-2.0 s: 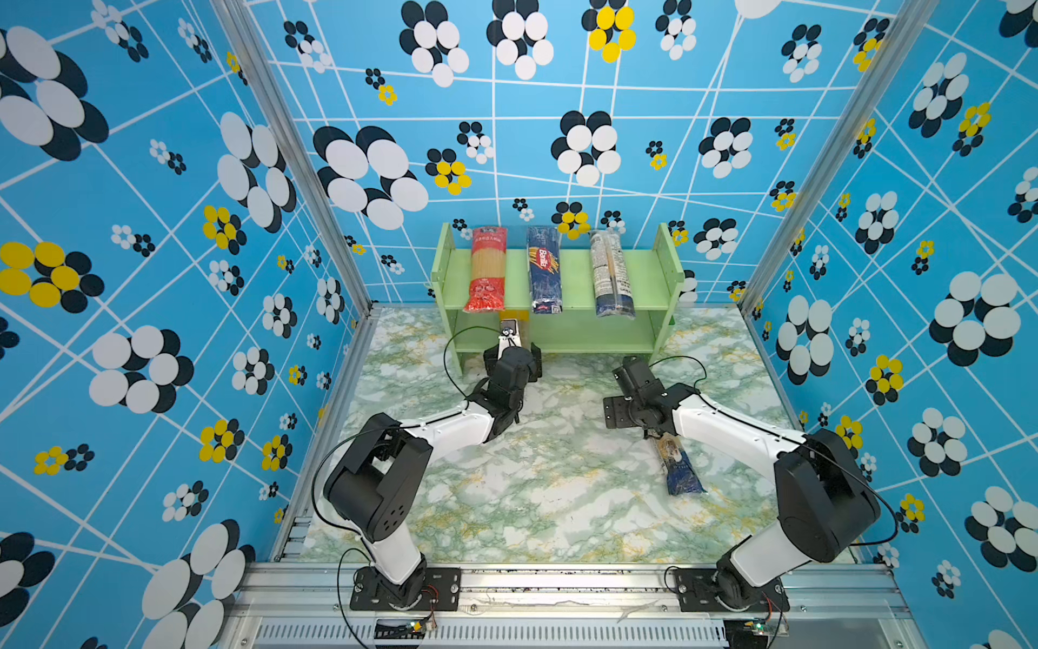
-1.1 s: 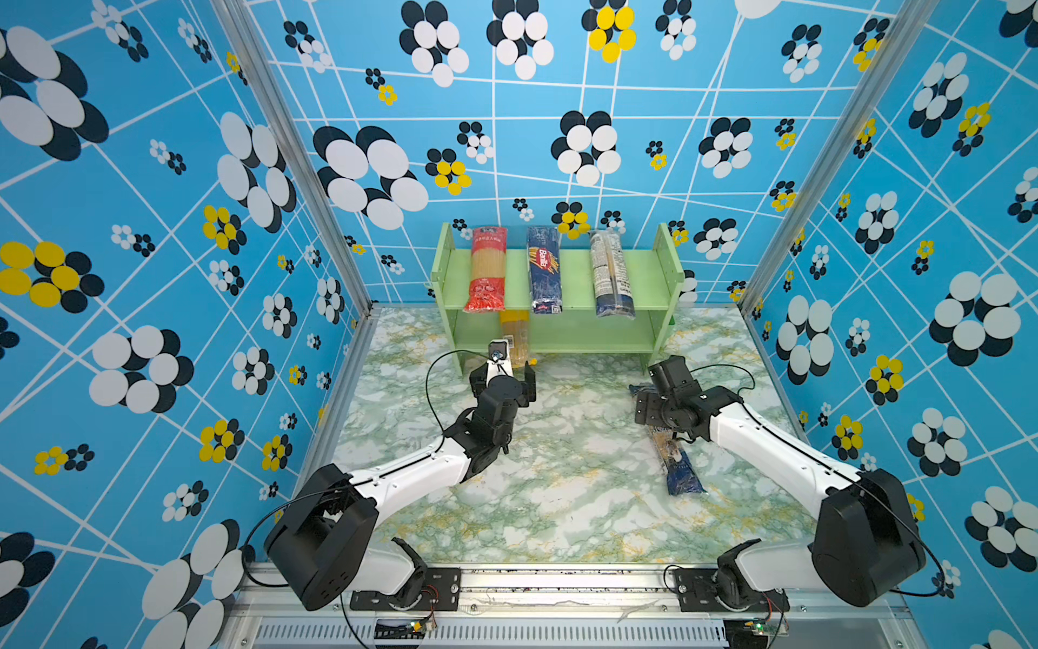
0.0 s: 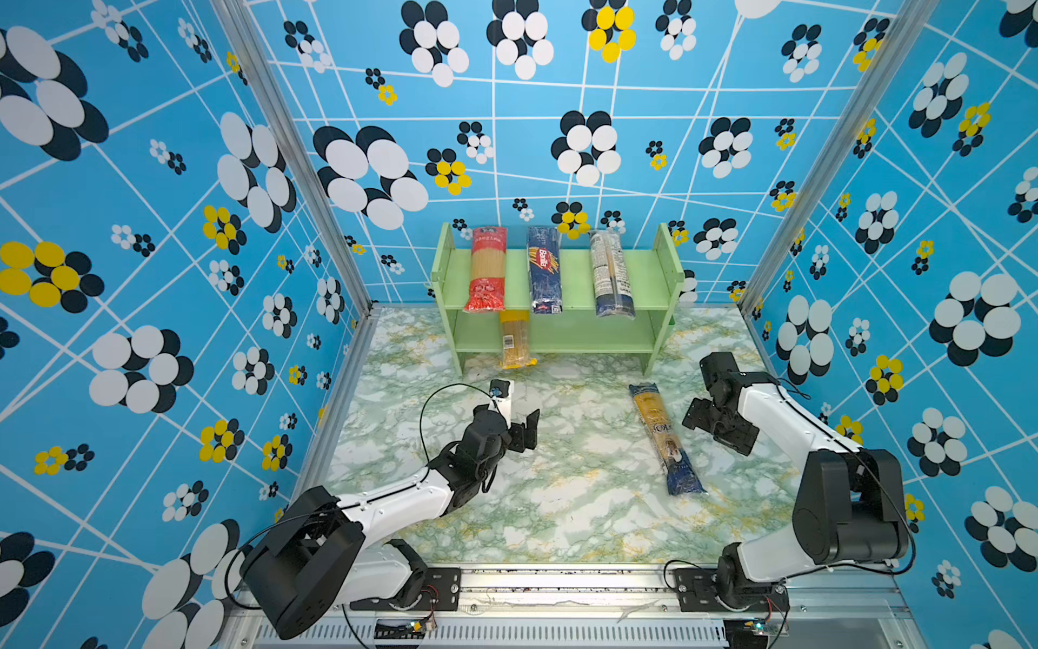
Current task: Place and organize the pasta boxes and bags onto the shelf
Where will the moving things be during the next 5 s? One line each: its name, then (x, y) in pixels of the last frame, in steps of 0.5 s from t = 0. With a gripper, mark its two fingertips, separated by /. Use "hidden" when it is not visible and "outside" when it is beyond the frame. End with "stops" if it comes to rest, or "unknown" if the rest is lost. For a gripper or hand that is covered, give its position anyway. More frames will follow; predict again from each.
blue and yellow spaghetti bag: (667, 438) (667, 438) (651, 438) (634, 431) (620, 425) stops
robot's right gripper: (696, 428)/(736, 447) (693, 439)/(734, 456) (668, 447)/(709, 457) (635, 439)/(673, 449) (646, 425)/(684, 439) (671, 407)/(709, 423) (678, 389)/(714, 404) (675, 392)/(711, 407) (673, 392)/(708, 406) (670, 396)/(704, 411) (660, 394)/(694, 408)

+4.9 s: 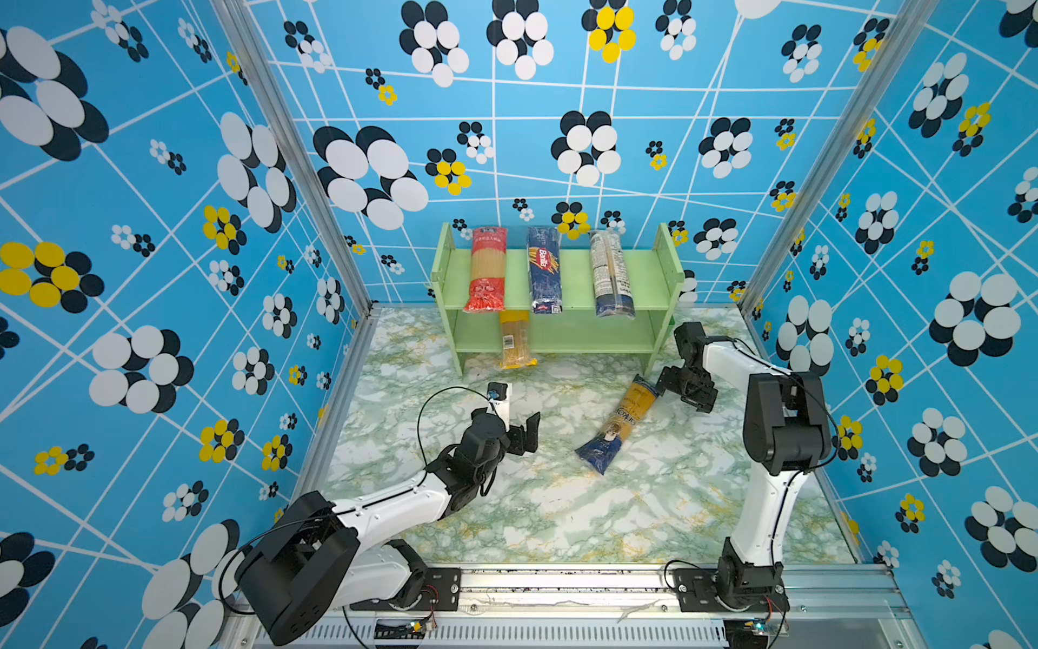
robot's left gripper: (501, 408)/(539, 415) (501, 408)/(539, 415) (501, 408)/(540, 415) (512, 415)/(549, 426) (549, 415)/(583, 436) (572, 420)/(604, 444) (585, 428)/(615, 455) (587, 433)/(618, 459) stops

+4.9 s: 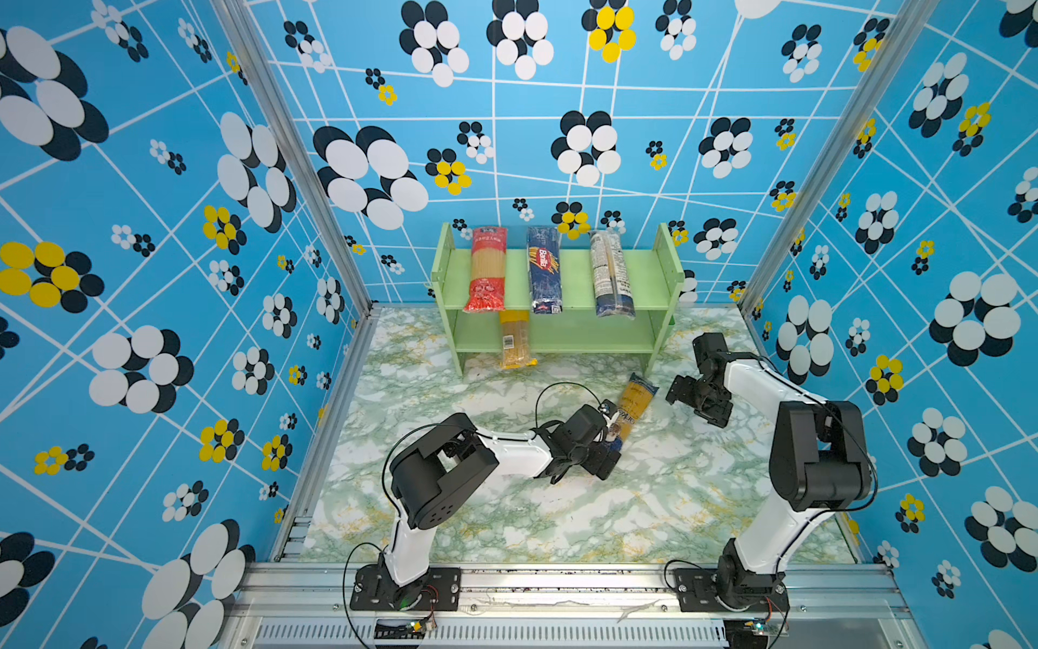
blue and yellow spaghetti bag: (618, 425) (618, 425) (618, 425) (618, 422) (618, 420) (615, 420) (602, 423) (594, 427) (590, 421) (586, 416) (584, 409)
robot's left gripper: (588, 435)/(618, 459) (591, 435)/(620, 459) (591, 437)/(617, 459) (591, 439)/(610, 456) (596, 440)/(607, 450) (594, 440)/(605, 449) (582, 446)/(593, 455) (573, 451)/(584, 459) (563, 455)/(574, 462) (562, 447)/(574, 454) (561, 436)/(573, 443)

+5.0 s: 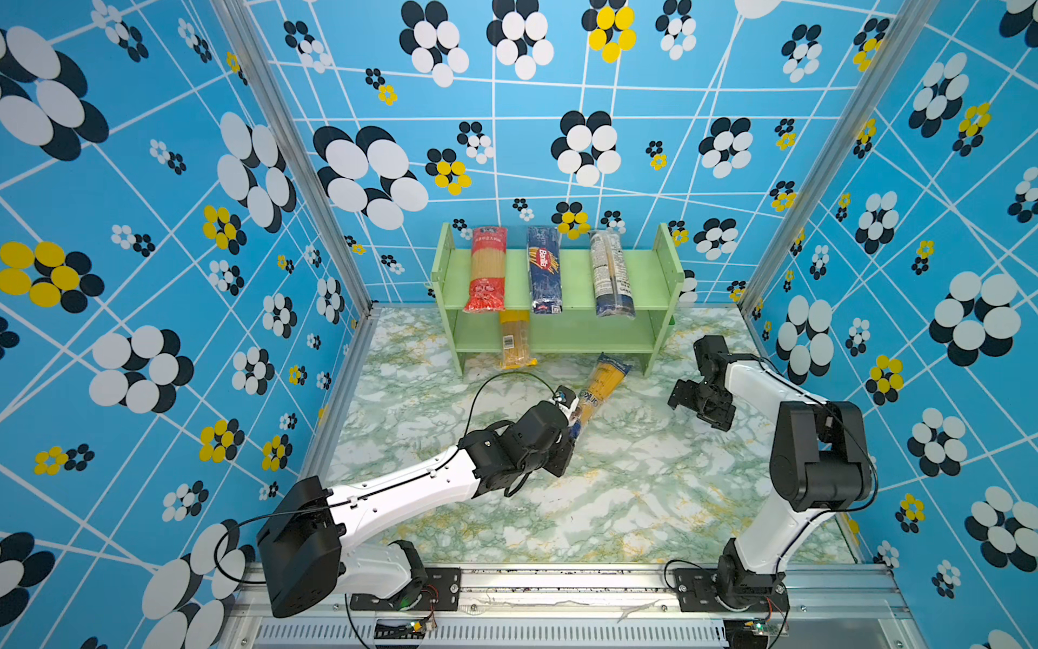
blue and yellow spaghetti bag: (584, 409) (584, 396) (564, 380) (566, 360) (566, 354) (569, 349) (574, 345) (577, 339) stops
robot's left gripper: (561, 436)/(573, 443) (559, 425)/(572, 432) (547, 414)/(560, 418) (553, 397)/(567, 399) (554, 393)/(568, 394) (558, 391)/(572, 393) (566, 383)/(580, 384) (569, 380)/(583, 381) (571, 377)/(584, 377) (573, 373)/(587, 373) (574, 369)/(588, 369)

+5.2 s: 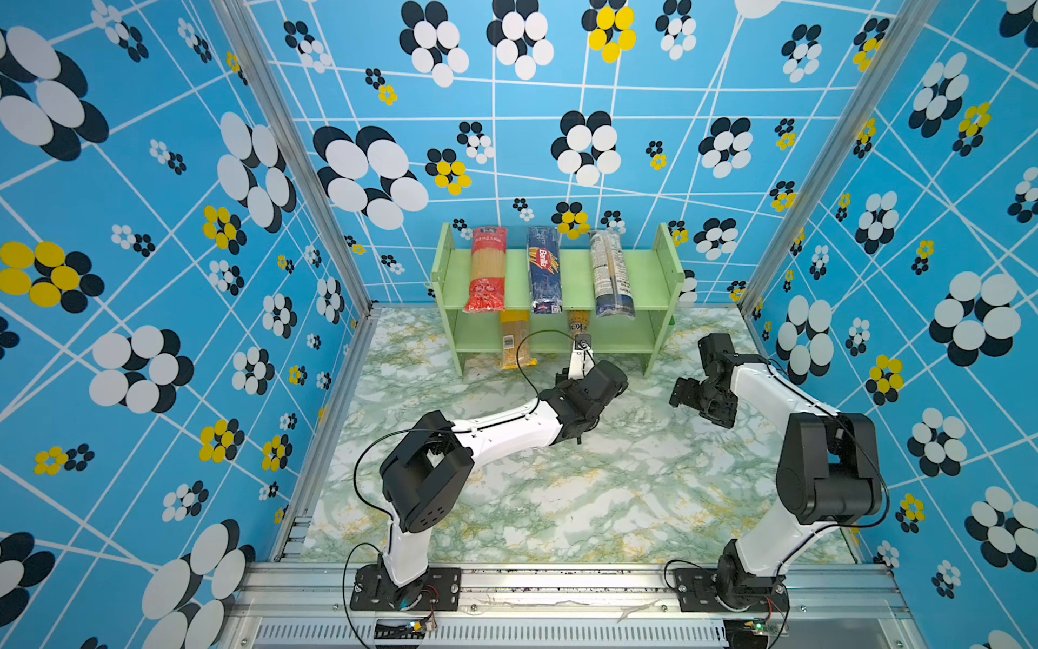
robot's left gripper: (573, 368)/(586, 369) (571, 366)/(584, 366) (573, 361)/(586, 362) (571, 360)/(584, 361) (572, 357)/(585, 358) (571, 355)/(584, 356) (571, 356)/(584, 357) (572, 342)/(589, 342) (566, 342)/(594, 341) (559, 348)/(595, 349) (554, 346)/(596, 351)

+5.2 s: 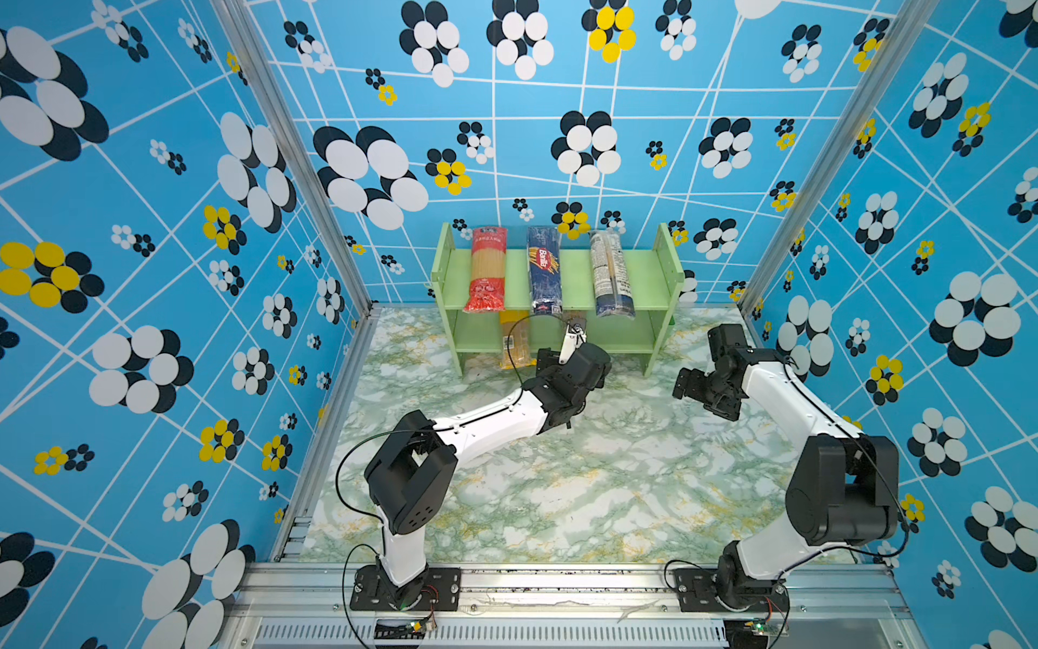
robot's left gripper: (552, 350)/(594, 355) (540, 367)/(583, 376) (518, 388)/(560, 401) (468, 391)/(511, 400) (433, 383)/(476, 388) (422, 379)/(465, 382) (419, 380)/(460, 382) (416, 375)/(456, 377) (418, 374)/(458, 378) (422, 389)/(461, 393) (425, 391)/(462, 395)
robot's right gripper: (675, 396)/(713, 411) (672, 393)/(708, 410) (671, 390)/(708, 402) (672, 388)/(710, 396) (674, 384)/(712, 390) (674, 383)/(712, 387) (672, 377)/(710, 381) (672, 382)/(709, 386) stops

